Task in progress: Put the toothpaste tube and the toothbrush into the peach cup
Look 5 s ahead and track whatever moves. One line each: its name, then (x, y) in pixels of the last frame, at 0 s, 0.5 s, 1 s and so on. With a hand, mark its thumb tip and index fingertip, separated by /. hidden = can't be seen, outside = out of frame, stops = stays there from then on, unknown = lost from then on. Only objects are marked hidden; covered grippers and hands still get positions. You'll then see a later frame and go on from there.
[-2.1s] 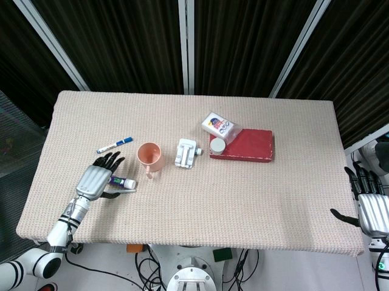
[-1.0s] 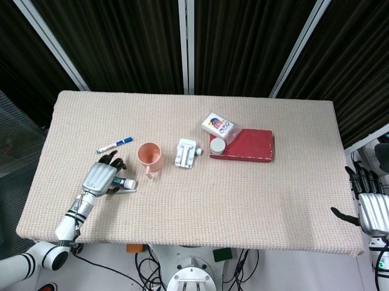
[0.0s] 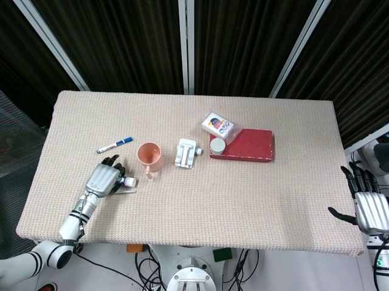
purple toothpaste tube with white cap: (118, 180) (118, 176) (106, 157) (116, 149) (141, 149) (146, 151) stops
left robot hand: (120, 183)/(123, 176) (121, 178)/(122, 172) (109, 161)/(106, 149) (118, 152)/(114, 138) (142, 151)/(139, 136) (148, 153)/(145, 138) (148, 156)/(145, 142) (146, 159)/(144, 144) (145, 158)/(149, 141) (116, 145)/(115, 120) (99, 179)/(102, 157)
right robot hand: (328, 208)/(342, 167) (330, 208)/(344, 167) (332, 207)/(348, 166) (335, 206)/(352, 164) (337, 205)/(354, 162) (337, 205)/(355, 163) (336, 205)/(354, 164) (336, 204)/(354, 163) (336, 204)/(354, 162) (338, 203)/(356, 161) (338, 201)/(357, 161)

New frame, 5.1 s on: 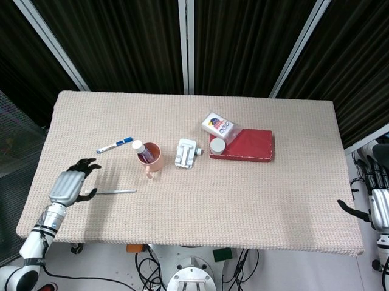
light grey toothbrush: (111, 192) (111, 192) (111, 192) (111, 192) (111, 192) (109, 187) (97, 171) (80, 149) (85, 127) (138, 133) (145, 139)
left robot hand: (96, 189)/(101, 167) (117, 193)/(123, 178) (126, 194)/(130, 183) (127, 195)/(130, 187) (128, 194)/(129, 189) (126, 190)/(127, 186) (106, 173)/(107, 168) (75, 147)/(75, 142) (77, 124)/(78, 118) (131, 127)/(134, 121) (141, 132)/(140, 126)

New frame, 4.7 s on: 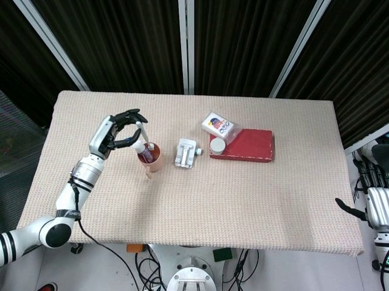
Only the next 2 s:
light grey toothbrush: (145, 135) (145, 141) (147, 145) (153, 145) (153, 145)
left robot hand: (140, 129)/(142, 123) (141, 133)/(139, 129) (142, 138)/(142, 132) (130, 145)/(127, 130) (96, 166)/(86, 130)
right robot hand: (336, 199)/(354, 159) (337, 199)/(356, 160) (338, 199)/(356, 160) (339, 199)/(358, 161) (345, 202)/(364, 164)

